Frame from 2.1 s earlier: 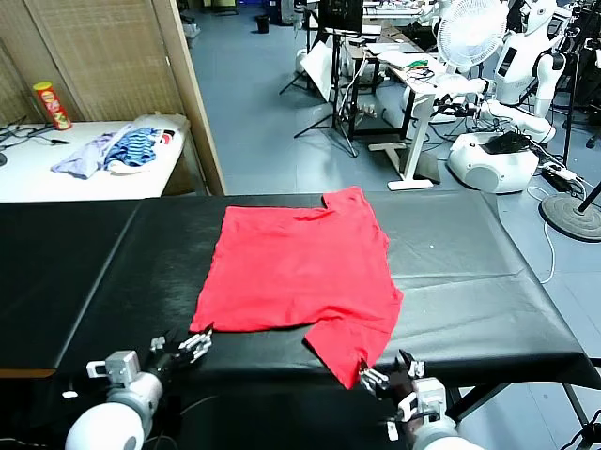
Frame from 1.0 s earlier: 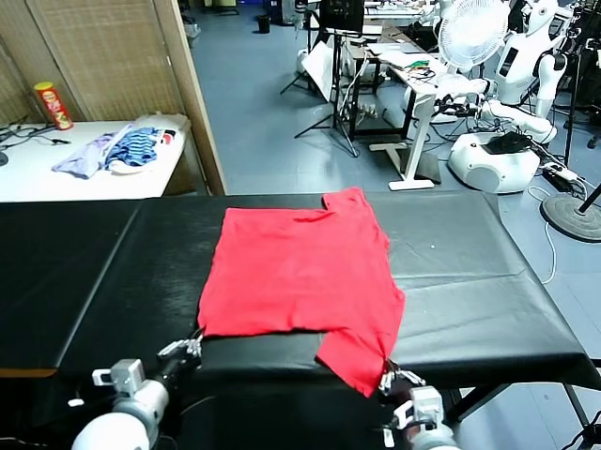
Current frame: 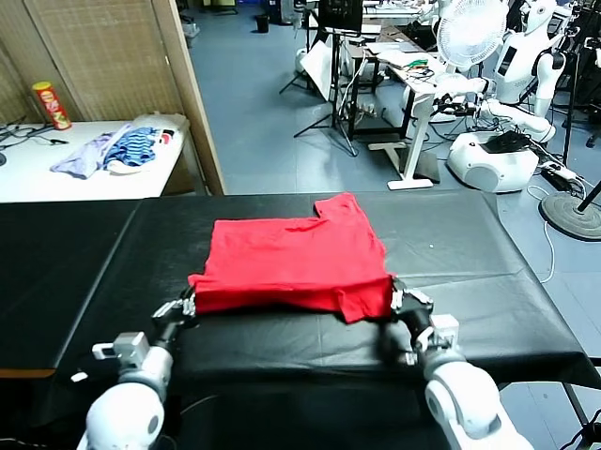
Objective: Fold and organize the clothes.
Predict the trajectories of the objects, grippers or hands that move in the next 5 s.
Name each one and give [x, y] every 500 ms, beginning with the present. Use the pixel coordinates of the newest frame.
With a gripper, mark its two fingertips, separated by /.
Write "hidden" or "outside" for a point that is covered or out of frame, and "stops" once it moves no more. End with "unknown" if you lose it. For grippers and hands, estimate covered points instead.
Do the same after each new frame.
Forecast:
red T-shirt: [299, 262] [298, 260] [300, 261] [299, 271] [299, 281] [298, 291] [294, 298] stops
robot's left gripper: [195, 287]/[198, 287] [190, 288]/[211, 288] [188, 307]/[223, 306] [206, 309]/[213, 308] [194, 318]/[197, 318] [184, 350]/[194, 351] [147, 346]/[189, 349] [171, 270]/[207, 268] [197, 245]/[227, 243] [206, 250]/[225, 248] [207, 246]/[210, 246]
robot's right gripper: [383, 267]/[380, 268] [399, 268]/[368, 276] [396, 299]/[372, 305] [390, 300]/[387, 300] [396, 327]/[393, 328] [408, 348]/[379, 355] [424, 287]/[385, 295] [404, 229]/[370, 234] [368, 223]/[339, 227] [353, 228]/[345, 229] [354, 224]/[352, 224]

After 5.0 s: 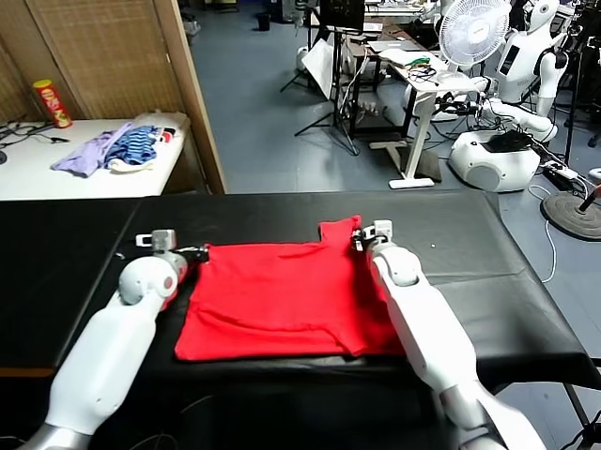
red T-shirt: [294, 298] [291, 303] [292, 317] [292, 318] [292, 319] [291, 318] [291, 315] [291, 312] [290, 309] [249, 305] [236, 302]
robot's left gripper: [207, 246]/[210, 246] [194, 260]/[197, 260] [191, 299]/[195, 300] [168, 301]/[204, 305] [187, 286]/[220, 285] [200, 292]/[207, 292] [186, 276]/[196, 276] [173, 281]/[207, 277] [185, 304]/[206, 301] [175, 296]/[178, 296] [136, 284]/[140, 285]
robot's right gripper: [354, 224]/[352, 224] [374, 256]/[371, 257] [379, 294]/[373, 295] [418, 264]/[383, 268] [394, 271]/[367, 274] [377, 274]/[373, 274] [382, 271]/[366, 272] [402, 269]/[368, 271] stops

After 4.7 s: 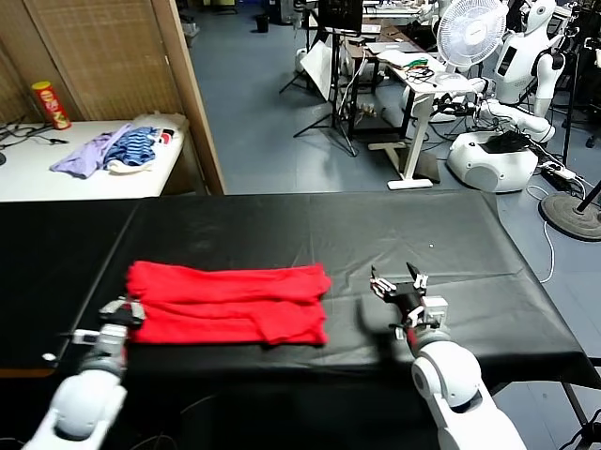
red T-shirt: [228, 304] [241, 302] [254, 299] [256, 300] [255, 302] [256, 301] [257, 301] [252, 300] [193, 290] [160, 275] [200, 284]
robot's left gripper: [131, 289]/[135, 290] [188, 284]/[192, 284] [262, 274]/[265, 273] [275, 278]/[286, 275] [246, 275]/[276, 267] [199, 288]/[231, 280] [203, 303]/[226, 289] [213, 294]/[215, 293] [162, 278]/[165, 278] [111, 248]/[115, 249] [245, 271]/[255, 272]
robot's right gripper: [402, 265]/[366, 267] [407, 270]/[371, 272] [405, 272]/[370, 274] [391, 269]/[356, 273] [334, 262]/[302, 271] [319, 269]/[289, 286] [329, 258]/[296, 265] [349, 261]/[314, 267] [371, 273]/[336, 279] [368, 273]/[333, 279] [367, 275]/[332, 282]

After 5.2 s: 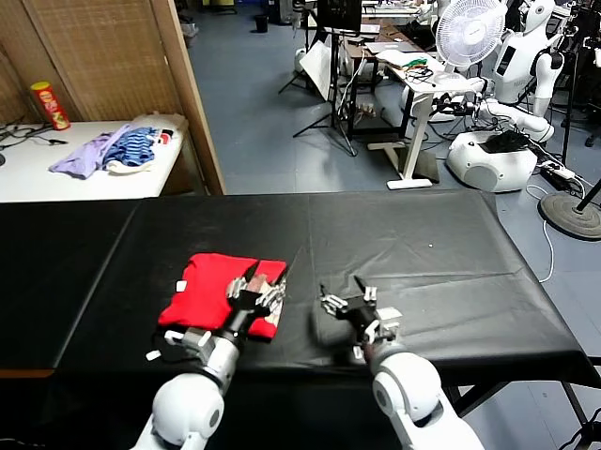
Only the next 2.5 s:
red T-shirt: [225, 294] [227, 295] [251, 289] stops
robot's left gripper: [259, 267]/[285, 272] [232, 258]/[268, 264] [210, 265]/[248, 268] [198, 288]/[236, 291] [165, 331]/[206, 333] [137, 377]/[180, 374]
robot's right gripper: [349, 279]/[316, 286] [290, 292]/[266, 298] [296, 279]/[293, 280] [351, 277]/[317, 289] [392, 315]/[352, 326] [409, 369]/[365, 375]

